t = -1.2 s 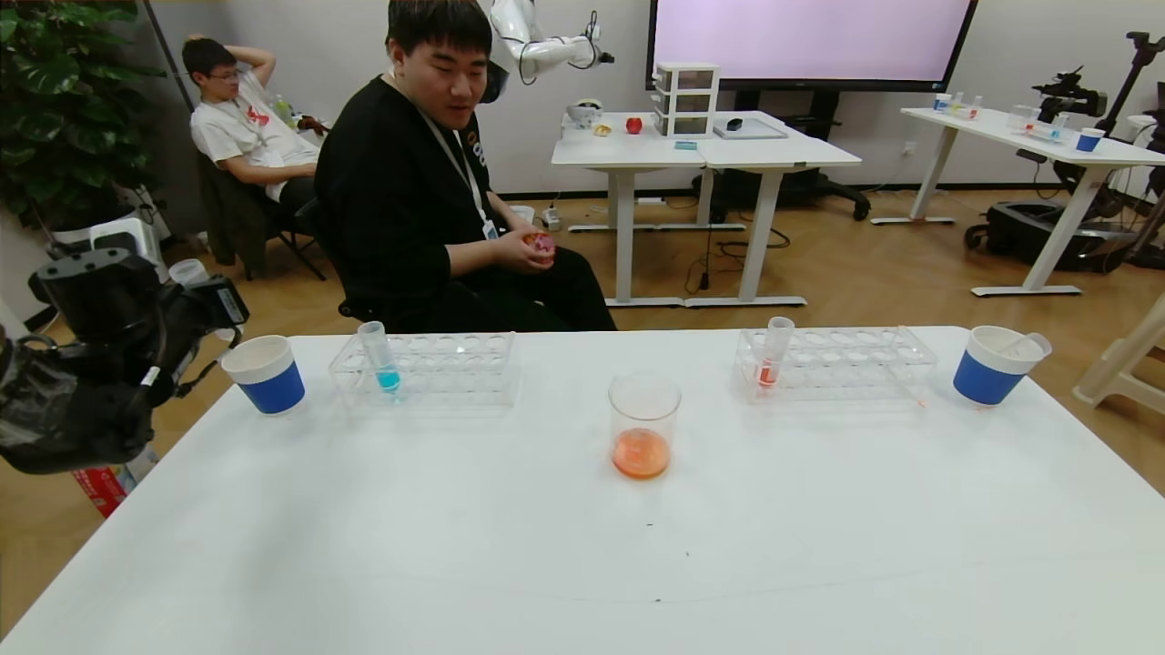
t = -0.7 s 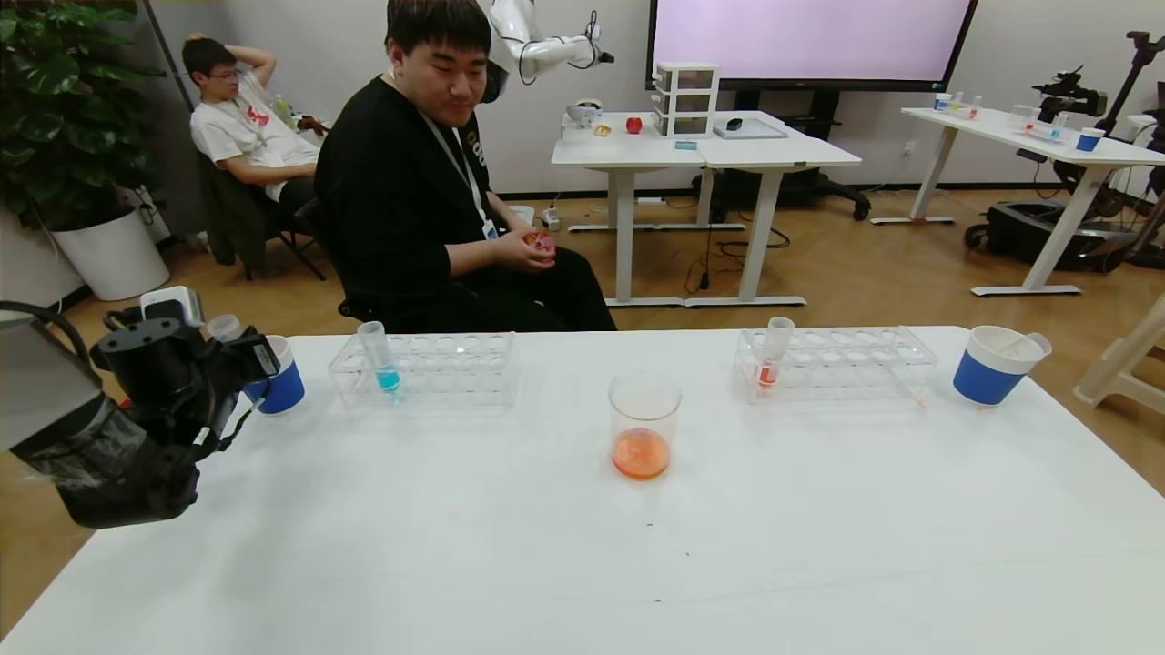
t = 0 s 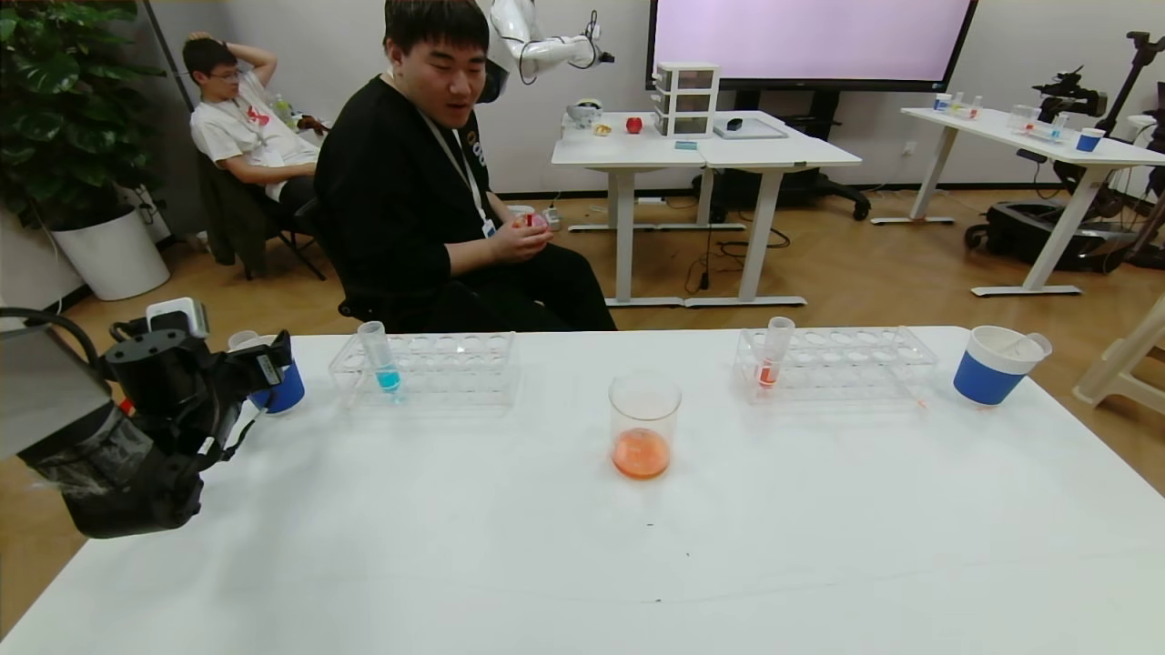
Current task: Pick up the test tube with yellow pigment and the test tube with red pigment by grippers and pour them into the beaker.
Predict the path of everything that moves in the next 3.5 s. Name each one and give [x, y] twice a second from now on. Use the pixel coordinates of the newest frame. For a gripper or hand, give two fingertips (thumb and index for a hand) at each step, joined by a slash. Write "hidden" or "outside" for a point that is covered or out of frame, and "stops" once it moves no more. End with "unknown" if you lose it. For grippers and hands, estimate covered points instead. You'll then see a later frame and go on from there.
human hand on the left: [526, 217]/[548, 229] [523, 222]/[551, 231] [519, 220]/[538, 230] [523, 231]/[540, 244] [514, 235]/[531, 252] [502, 238]/[518, 257] stops
human hand on the right: [533, 215]/[550, 224] [532, 210]/[551, 219] [513, 195]/[527, 193] [519, 214]/[530, 220] [453, 127]/[453, 128] [352, 16]/[340, 10] [219, 21]/[202, 22] [202, 24]/[183, 27]
robot's left gripper: [204, 356]/[285, 336] [238, 307]/[320, 291] [293, 245]/[379, 235] [237, 204]/[339, 193] [55, 214]/[200, 212] outside outside outside

